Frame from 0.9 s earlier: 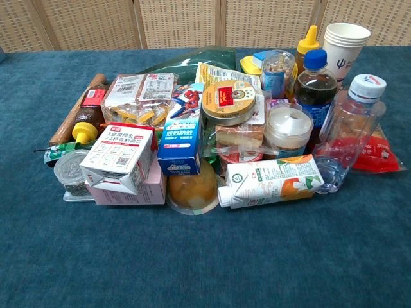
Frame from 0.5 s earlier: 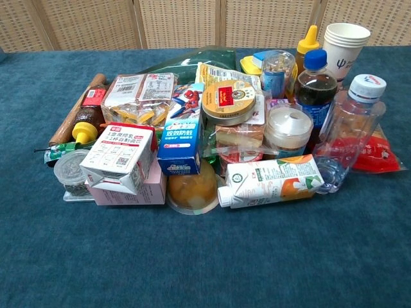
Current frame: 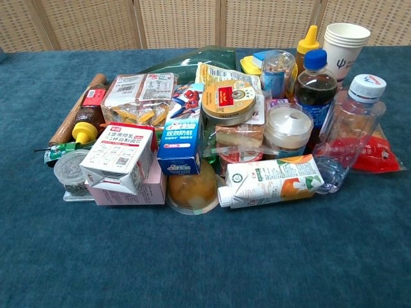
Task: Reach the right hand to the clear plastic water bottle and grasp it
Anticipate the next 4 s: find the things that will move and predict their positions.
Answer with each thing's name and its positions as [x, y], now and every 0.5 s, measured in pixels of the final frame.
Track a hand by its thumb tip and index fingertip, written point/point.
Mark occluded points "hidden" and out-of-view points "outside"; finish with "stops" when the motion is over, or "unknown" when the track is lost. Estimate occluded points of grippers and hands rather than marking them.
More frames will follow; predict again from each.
clear plastic water bottle: [347, 133] [347, 133] [347, 133] [347, 133] [349, 135] [349, 139] [377, 131] [410, 83] [409, 44]
right robot hand: outside [410, 160]/[392, 75] [389, 172]/[357, 85] [373, 179]/[336, 92] [365, 179]/[329, 94] [347, 178]/[310, 104] [355, 145]/[343, 106] [399, 67]/[401, 53] outside

